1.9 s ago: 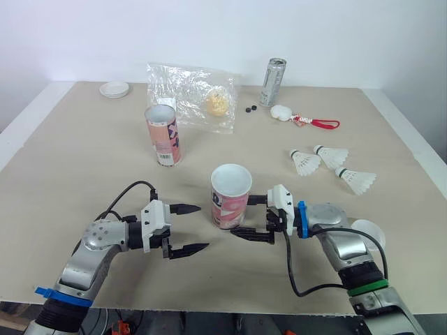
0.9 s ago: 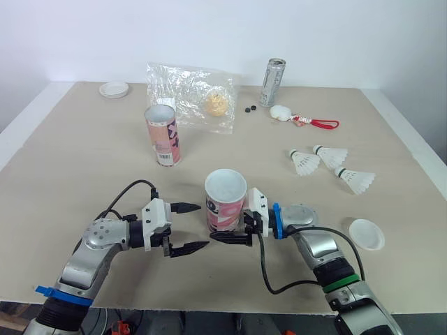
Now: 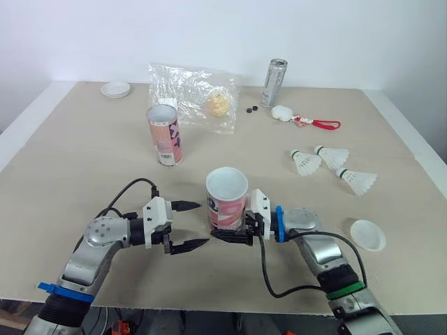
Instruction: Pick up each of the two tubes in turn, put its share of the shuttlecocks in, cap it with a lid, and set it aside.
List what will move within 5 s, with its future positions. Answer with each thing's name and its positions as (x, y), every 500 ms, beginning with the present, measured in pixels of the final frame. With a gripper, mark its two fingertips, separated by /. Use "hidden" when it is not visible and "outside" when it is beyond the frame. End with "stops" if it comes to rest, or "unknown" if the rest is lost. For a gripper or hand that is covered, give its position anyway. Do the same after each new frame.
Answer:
pink tube with circle pattern: (226, 200) (341, 190) (434, 185) (431, 195) (429, 200) (427, 206) stops
left gripper: (202, 204)/(210, 239) (210, 208)/(218, 243) (217, 211)/(224, 247) (218, 210)/(225, 247) (219, 210)/(226, 247) (219, 208)/(226, 245) (219, 205)/(227, 240) (199, 187)/(215, 212) (170, 169)/(194, 184) (155, 159)/(182, 169) (155, 153)/(182, 161)
right gripper: (210, 233)/(217, 207) (313, 206)/(330, 190) (395, 189)/(422, 181) (391, 203)/(419, 193) (390, 207)/(418, 197) (393, 221)/(427, 213) (359, 234)/(394, 220) (294, 219)/(315, 197) (249, 203)/(262, 176) (247, 198)/(259, 171) (245, 198)/(258, 171)

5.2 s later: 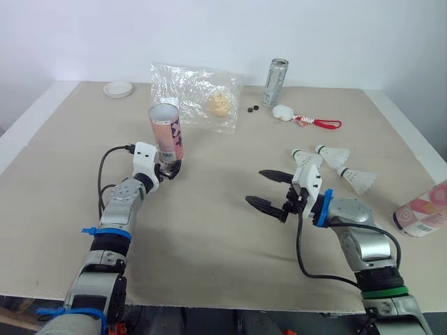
pink tube with purple X pattern: (164, 135) (166, 134) (167, 133) (175, 138) (209, 169) (237, 193) (238, 192) (236, 190) stops
white shuttlecock: (305, 162) (305, 162) (305, 162) (305, 162) (305, 162) (304, 160) (302, 151) (302, 128) (275, 151) hidden hidden
left gripper: (156, 151)/(182, 159) (156, 149)/(182, 158) (157, 148)/(183, 156) (163, 152)/(187, 162) (193, 177)/(206, 196) (217, 197)/(222, 222) (217, 196)/(222, 221) (217, 194)/(221, 219) stops
right gripper: (245, 198)/(258, 172) (248, 196)/(264, 172) (251, 195)/(269, 172) (257, 190)/(278, 170) (272, 175)/(296, 162) (284, 161)/(310, 156) (288, 155)/(302, 151) (295, 137)/(298, 135) (276, 164)/(279, 160) (268, 188)/(270, 150) (329, 173)/(354, 157)

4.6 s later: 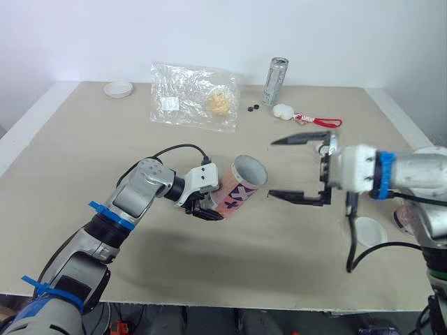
white shuttlecock: hidden (356, 179) (356, 179) (357, 179) (360, 178) (332, 173) (297, 166) (268, 161) hidden hidden hidden
right gripper: (268, 192)/(270, 144) (344, 168)/(375, 161) (344, 178)/(379, 175) (338, 181)/(366, 176) (347, 178)/(360, 176) (324, 178)/(332, 174) (293, 177)/(299, 172) (271, 175)/(277, 170) (284, 168)/(298, 163) (297, 161)/(318, 157) (309, 155)/(334, 151)

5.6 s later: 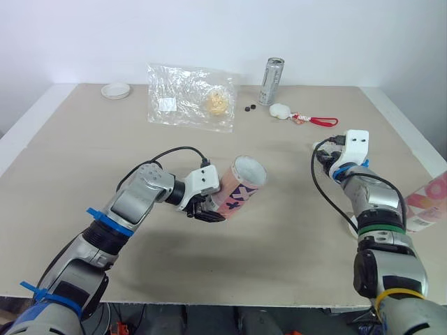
white shuttlecock: (331, 154) (328, 135) (320, 94) (272, 147) (254, 164) (244, 177) (247, 177) hidden hidden hidden hidden
right gripper: (316, 153)/(328, 151) (319, 138)/(323, 135) (317, 102)/(321, 98) (274, 163)/(277, 158) (256, 179)/(258, 174) (259, 188)/(257, 145) (266, 167)/(268, 135) (246, 182)/(245, 170) (233, 195)/(231, 191) (233, 189)/(231, 186) (255, 180)/(254, 176)

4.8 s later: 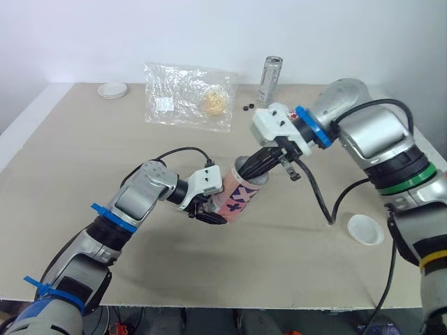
pink tube with purple X pattern: (239, 189) (236, 188) (235, 187) (241, 192) (243, 194) (243, 194) (244, 193) (247, 195) stops
white shuttlecock: hidden hidden (235, 179) (241, 183) (244, 185) (244, 185) (245, 184) (248, 186) (250, 186) (250, 186) hidden
white plastic lid: (367, 234) (367, 234) (367, 234) (367, 234) (366, 232) (362, 225) (341, 198) (295, 170) (260, 171) (254, 175) (254, 176)
left gripper: (222, 195)/(228, 222) (229, 195)/(237, 218) (236, 195)/(244, 217) (240, 199)/(249, 221) (242, 200)/(251, 223) stops
right gripper: (239, 179)/(236, 175) (280, 181)/(280, 177) (316, 189)/(320, 184) (334, 228)/(347, 210) (343, 246)/(358, 227) (348, 237)/(352, 231) (333, 210)/(335, 207) (295, 187)/(296, 182) (267, 189)/(266, 184) (263, 192)/(261, 186) (264, 193)/(262, 188)

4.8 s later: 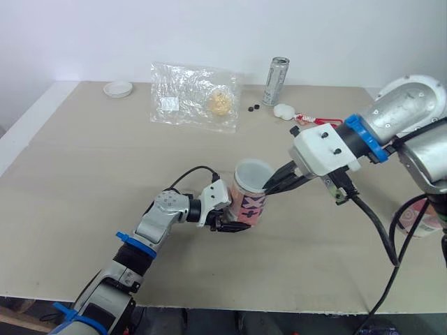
left gripper: (244, 202)/(252, 225) (244, 202)/(252, 225) (244, 202)/(252, 225) (244, 202)/(252, 225) (243, 202)/(251, 225) (243, 203)/(250, 226) (243, 203)/(250, 227) (243, 203)/(250, 227) (242, 202)/(250, 227) (236, 197)/(244, 229) (219, 195)/(225, 226)
right gripper: (265, 194)/(263, 188) (263, 192)/(261, 186) (255, 185)/(254, 180) (248, 178)/(247, 174) (242, 176)/(242, 172) (241, 180)/(241, 176) (242, 181)/(243, 176) (257, 178)/(259, 174) (280, 188)/(283, 179) (258, 237)/(266, 207) (246, 231)/(256, 203)

